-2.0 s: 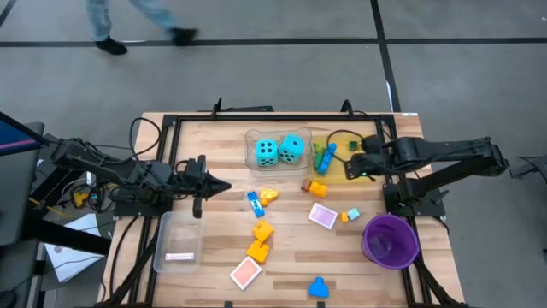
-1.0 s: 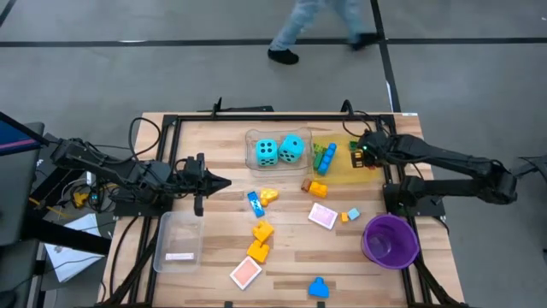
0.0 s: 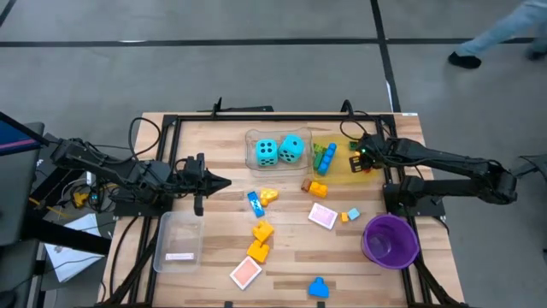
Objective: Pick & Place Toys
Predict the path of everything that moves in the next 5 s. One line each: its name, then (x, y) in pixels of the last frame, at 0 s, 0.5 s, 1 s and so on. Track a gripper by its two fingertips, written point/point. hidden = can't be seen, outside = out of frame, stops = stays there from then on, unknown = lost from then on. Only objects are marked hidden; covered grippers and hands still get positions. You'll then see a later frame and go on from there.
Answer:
robot's right gripper: (363, 160)/(369, 158) (363, 160)/(369, 158) (362, 159)/(369, 158) (348, 147)/(353, 146) (340, 142)/(342, 139) (334, 154)/(336, 152) (332, 161)/(333, 159) (333, 173)/(335, 171) (332, 187)/(335, 186) (321, 201)/(329, 198) (315, 196)/(329, 187)

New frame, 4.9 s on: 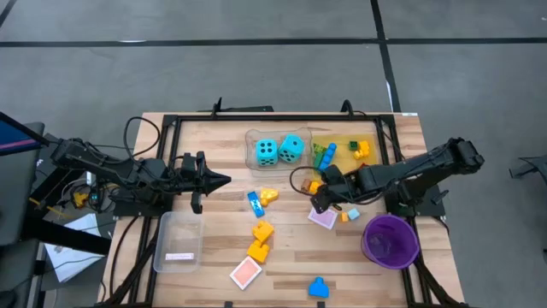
narrow yellow block: (318, 189) hidden hidden (308, 192) (308, 192) (308, 192) (308, 192) (307, 192) (307, 193) (306, 194) (305, 200)
robot's right gripper: (317, 196)/(330, 187) (315, 197)/(329, 188) (313, 195)/(326, 186) (304, 208)/(318, 199) (306, 203)/(321, 196) (306, 199)/(320, 192) (303, 199)/(317, 191) (301, 199)/(314, 191) (302, 205)/(315, 196) (303, 204)/(314, 198) (302, 213)/(307, 209)

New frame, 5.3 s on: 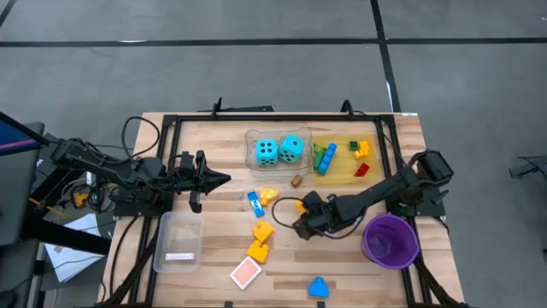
narrow yellow block: (303, 206) (337, 171) (366, 145) hidden hidden hidden (346, 155) stops
robot's left gripper: (231, 177)/(231, 177) (232, 178)/(232, 178) (231, 178)/(231, 178) (231, 178)/(231, 178) (232, 176)/(232, 176) (232, 173)/(232, 173) (232, 173)/(232, 173) (232, 173)/(232, 173) (232, 171)/(232, 171) (227, 162)/(226, 168) (247, 159)/(247, 182)
robot's right gripper: (303, 216)/(309, 211) (336, 177)/(344, 175) (362, 154)/(370, 154) (355, 162)/(362, 163) (344, 159)/(350, 159) (342, 158)/(349, 159) (347, 150)/(356, 151) (342, 149)/(349, 149) (336, 159)/(341, 156) stops

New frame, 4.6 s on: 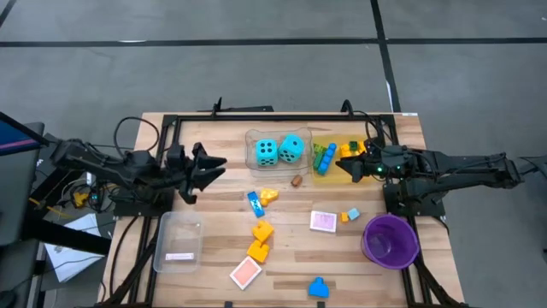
yellow two-stud block: (262, 230) (262, 230) (262, 230) (262, 230) (262, 230) (263, 228) (264, 225) (266, 222) (269, 217) stops
robot's left gripper: (227, 161)/(225, 169) (256, 161)/(259, 185) (274, 197)/(279, 218) (265, 223)/(273, 240) (258, 221)/(268, 237) (257, 222)/(265, 239) (254, 223)/(261, 239) (258, 220)/(263, 234) (267, 211)/(270, 225) (265, 218)/(264, 230) (269, 213)/(265, 223)
robot's right gripper: (336, 163)/(340, 159) (336, 163)/(340, 160) (334, 167)/(338, 164) (333, 170)/(335, 165) (333, 170)/(335, 165) (333, 170)/(335, 165) (333, 171)/(335, 165) (332, 171)/(335, 165) (320, 179)/(320, 167) (289, 199)/(289, 181) (276, 224)/(271, 206)

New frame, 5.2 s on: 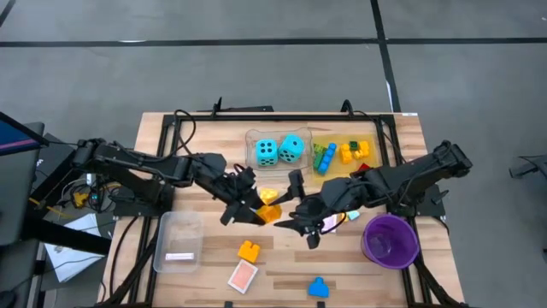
yellow two-stud block: (268, 212) (270, 212) (275, 213) (304, 210) (324, 204) hidden (362, 159) (361, 160) (359, 161) (356, 162) (355, 163)
robot's right gripper: (274, 224)/(269, 206) (272, 220)/(267, 203) (272, 221)/(269, 211) (295, 218)/(293, 209) (328, 202)/(332, 195) (354, 171)/(361, 169) (359, 157)/(366, 157) (358, 161)/(365, 161) (355, 160)/(362, 160) (353, 160)/(364, 159) (352, 152)/(362, 152)

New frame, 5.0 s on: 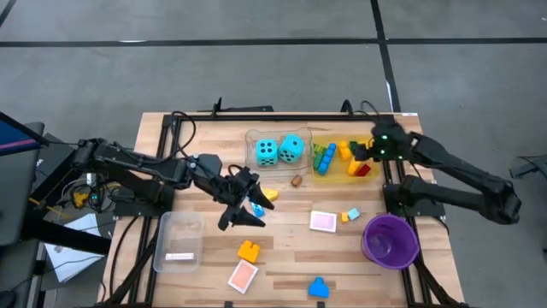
blue patterned block: (256, 204) (256, 204) (256, 204) (256, 204) (256, 204) (256, 204) (256, 204) (256, 204) hidden (257, 201) (264, 194)
robot's left gripper: (274, 209)/(265, 225) (276, 204)/(269, 220) (276, 194)/(275, 212) (261, 194)/(274, 202) (259, 205)/(273, 208) (251, 207)/(265, 210) (251, 206)/(266, 208) (251, 207)/(264, 208) (253, 206)/(259, 207) (252, 204)/(259, 206) (256, 201)/(262, 204)
robot's right gripper: (352, 152)/(362, 152) (356, 143)/(358, 141) (358, 149)/(359, 147) stops

